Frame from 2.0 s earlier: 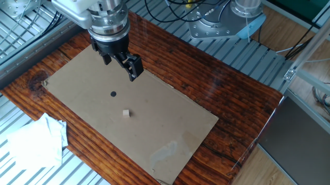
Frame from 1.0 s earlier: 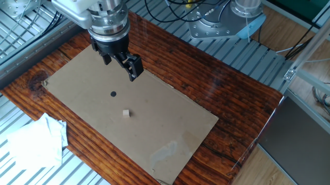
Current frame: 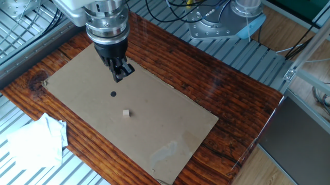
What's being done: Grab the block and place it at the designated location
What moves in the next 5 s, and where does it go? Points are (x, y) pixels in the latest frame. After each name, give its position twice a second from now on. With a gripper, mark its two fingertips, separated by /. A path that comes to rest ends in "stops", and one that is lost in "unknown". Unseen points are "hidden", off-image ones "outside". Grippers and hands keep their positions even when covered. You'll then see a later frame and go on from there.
gripper: (118, 79)/(118, 78) (119, 82)/(119, 82) (113, 91)/(113, 91) (125, 95)/(125, 95) (133, 91)/(132, 91) (134, 90)/(134, 90) (131, 85)/(131, 85) (128, 94)/(128, 94) (123, 111)/(119, 109) (133, 112)/(120, 106) (131, 108)/(119, 105)

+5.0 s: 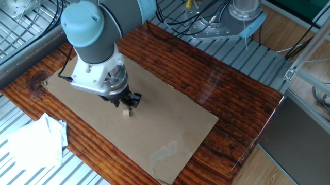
small wooden block: (126, 114) (126, 114) (126, 114) (126, 114) (126, 114) (126, 114) (124, 111) (117, 102) (112, 93) (110, 89) (109, 90)
gripper: (131, 108)/(119, 105) (131, 113)/(119, 111) (131, 115)/(120, 113) (133, 115)/(122, 113) (133, 112)/(124, 111) (129, 111)/(129, 111) (127, 110)/(127, 110) (120, 101)/(119, 101) (115, 91)/(115, 91) (113, 88)/(112, 88) (111, 89)/(111, 89)

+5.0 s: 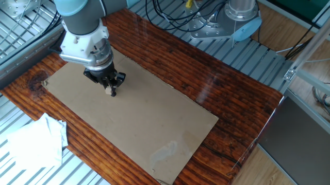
gripper: (111, 89)/(111, 89) (112, 89)/(112, 89) (113, 89)/(112, 89) (114, 90)/(114, 90) (115, 90)/(115, 90) (114, 91)/(114, 91) (114, 91)/(113, 91) (115, 91)/(113, 91) (116, 91)/(113, 90) stops

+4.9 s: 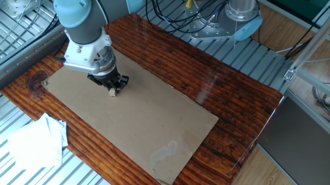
gripper: (118, 91)/(112, 90) (118, 91)/(112, 90) (119, 91)/(111, 90) (119, 91)/(110, 90) (119, 91)/(110, 90) (120, 90)/(110, 88) (119, 89)/(109, 87) (120, 87)/(109, 86) (117, 87)/(110, 86) (114, 93)/(113, 92) (119, 105)/(119, 105)

